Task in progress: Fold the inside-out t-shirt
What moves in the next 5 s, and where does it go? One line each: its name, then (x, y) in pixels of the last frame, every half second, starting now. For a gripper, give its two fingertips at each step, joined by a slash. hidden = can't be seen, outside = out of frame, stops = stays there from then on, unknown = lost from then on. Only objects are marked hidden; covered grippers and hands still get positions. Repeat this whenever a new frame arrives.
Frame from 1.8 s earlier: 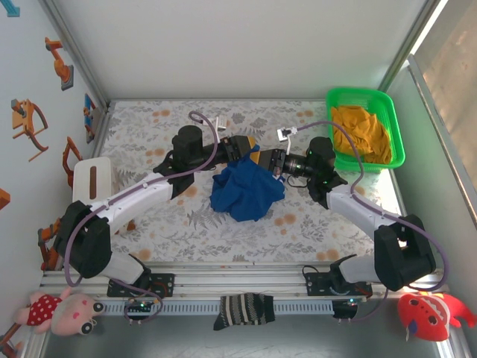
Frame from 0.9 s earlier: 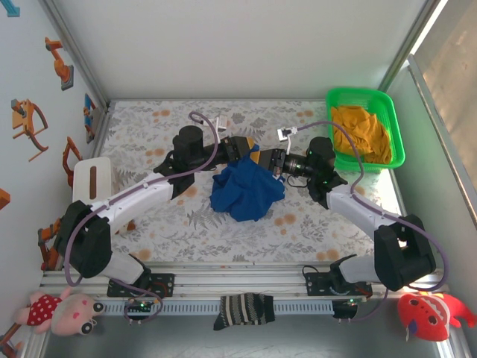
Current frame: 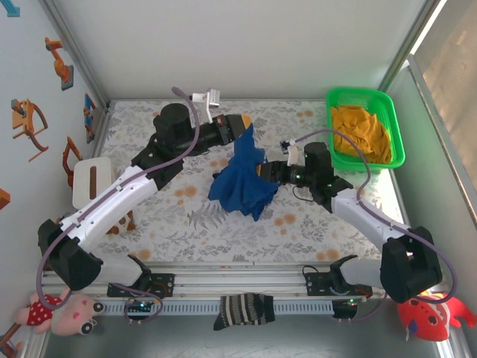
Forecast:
blue t-shirt: (244, 180) (250, 192) (251, 194) (251, 194) (254, 192) (258, 190) (257, 189) (253, 190) (250, 190) (249, 183) (215, 143)
robot's left gripper: (250, 121)/(250, 121) (271, 190)/(282, 191) (218, 181)/(237, 179) (214, 195)/(233, 192) (219, 202)/(237, 200) (235, 194)/(235, 194) (234, 184)/(240, 184) (207, 167)/(229, 163) (205, 176)/(224, 174) (220, 168)/(220, 168) (171, 63)/(171, 63)
robot's right gripper: (257, 168)/(264, 168) (292, 166)/(303, 169) (268, 184)/(276, 184) (258, 185)/(266, 185) (261, 184)/(261, 184) (274, 170)/(274, 170) (290, 168)/(297, 170) (267, 181)/(280, 182) (256, 186)/(268, 187) (267, 178)/(267, 178) (295, 117)/(295, 117)

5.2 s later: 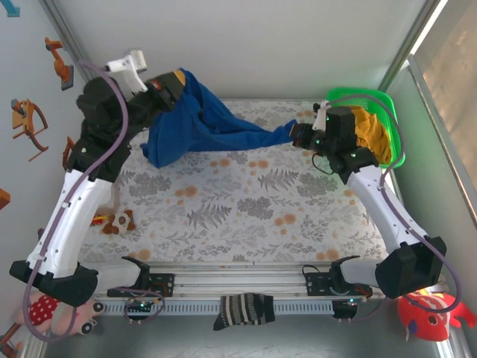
blue t-shirt: (200, 127) (219, 179) (221, 183) (221, 183) (220, 181) (223, 177) (229, 176) (225, 183) (222, 190) (222, 189) (222, 185)
robot's left gripper: (182, 74)/(182, 74) (237, 173)/(257, 173) (198, 187)/(222, 186) (212, 195)/(237, 202) (235, 196)/(240, 198) (214, 138)/(214, 138) (200, 136)/(200, 136) (226, 165)/(226, 165) (226, 157)/(226, 157) (226, 152)/(226, 152) (202, 137)/(213, 135)
robot's right gripper: (292, 129)/(292, 130) (299, 165)/(310, 169) (272, 195)/(283, 196) (276, 211)/(287, 213) (273, 215)/(273, 215) (274, 171)/(274, 171) (284, 160)/(284, 160) (279, 187)/(289, 187) (244, 196)/(258, 190) (240, 185)/(247, 181) (237, 170)/(238, 170)

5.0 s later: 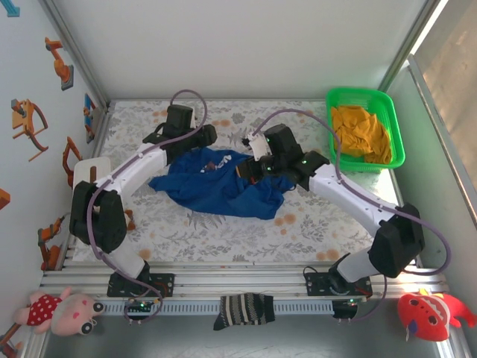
blue t-shirt: (222, 184) (224, 184) (226, 183) (231, 182) (245, 181) (243, 182) (244, 183) stops
robot's left gripper: (200, 136)/(214, 134) (209, 173)/(229, 173) (217, 179)/(239, 180) (238, 174)/(247, 175) (238, 168)/(238, 168) (233, 162)/(233, 162) (233, 163)/(233, 163) (215, 164)/(220, 164) (210, 166)/(223, 167) (235, 173)/(250, 179) (234, 163)/(240, 165)
robot's right gripper: (237, 170)/(237, 170) (246, 169)/(246, 169) (247, 170)/(247, 170) (250, 165)/(250, 165) (257, 163)/(257, 163) (261, 162)/(271, 163) (241, 167)/(246, 167) (252, 152)/(252, 152) (252, 150)/(252, 150) (252, 154)/(252, 154) (254, 156)/(254, 156)

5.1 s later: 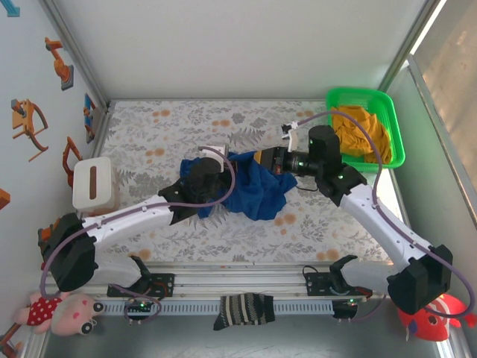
robot's left gripper: (233, 161)/(233, 161) (232, 164)/(232, 164) (231, 160)/(231, 160) (232, 159)/(232, 159) (230, 159)/(230, 159) (210, 153)/(224, 149) (215, 166)/(230, 167) (213, 162)/(233, 161) (234, 153)/(253, 157) (255, 155)/(255, 155) (248, 157)/(248, 157)
robot's right gripper: (255, 156)/(255, 156) (253, 160)/(258, 161) (269, 164)/(277, 163) (236, 173)/(245, 170) (244, 162)/(244, 162) (249, 154)/(249, 154) (251, 148)/(251, 148) (254, 150)/(254, 150) (255, 152)/(255, 152) (277, 147)/(277, 147) (274, 151)/(279, 154)

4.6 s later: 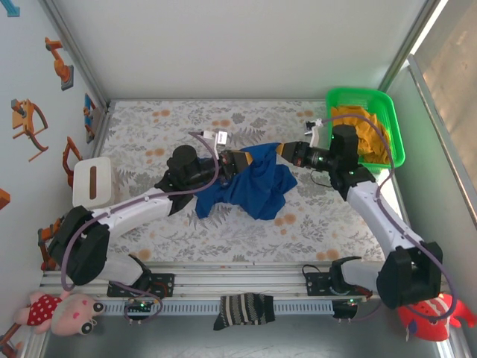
blue t-shirt: (244, 181) (243, 182) (242, 184) (243, 182) (244, 180) (246, 177) (248, 173) (249, 173) (245, 159) (238, 135) (243, 149)
robot's left gripper: (254, 156)/(254, 156) (247, 156)/(247, 156) (247, 157)/(247, 157) (244, 160)/(244, 160) (223, 166)/(232, 165) (209, 165)/(228, 166) (178, 207)/(196, 199) (198, 201)/(214, 194) (209, 193)/(209, 193) (155, 101)/(155, 101) (143, 117)/(143, 117)
robot's right gripper: (276, 149)/(276, 149) (278, 151)/(284, 154) (261, 155)/(269, 157) (261, 156)/(261, 156) (276, 137)/(276, 137) (270, 145)/(270, 145) (285, 109)/(285, 109) (284, 115)/(284, 115) (288, 115)/(288, 115) (331, 72)/(331, 72) (352, 60)/(352, 60)

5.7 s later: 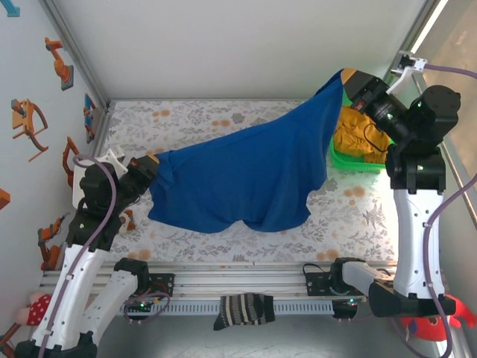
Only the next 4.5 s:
blue t-shirt: (248, 169) (228, 166) (220, 166) (220, 166) (223, 167) (229, 168) (236, 170) stops
robot's left gripper: (155, 158)/(155, 158) (161, 129)/(161, 129) (150, 129)/(163, 112) (145, 183)/(161, 165) (155, 204)/(172, 186) (157, 201)/(175, 183) (154, 191)/(172, 175) (158, 217)/(174, 205) (161, 222)/(175, 212) (168, 218)/(168, 218)
robot's right gripper: (344, 71)/(344, 71) (309, 67)/(310, 67) (299, 103)/(305, 108) (285, 201)/(295, 206) (278, 202)/(279, 203) (310, 163)/(310, 163) (312, 172)/(320, 176) (283, 209)/(292, 210) (279, 210)/(288, 210) (277, 210)/(286, 210)

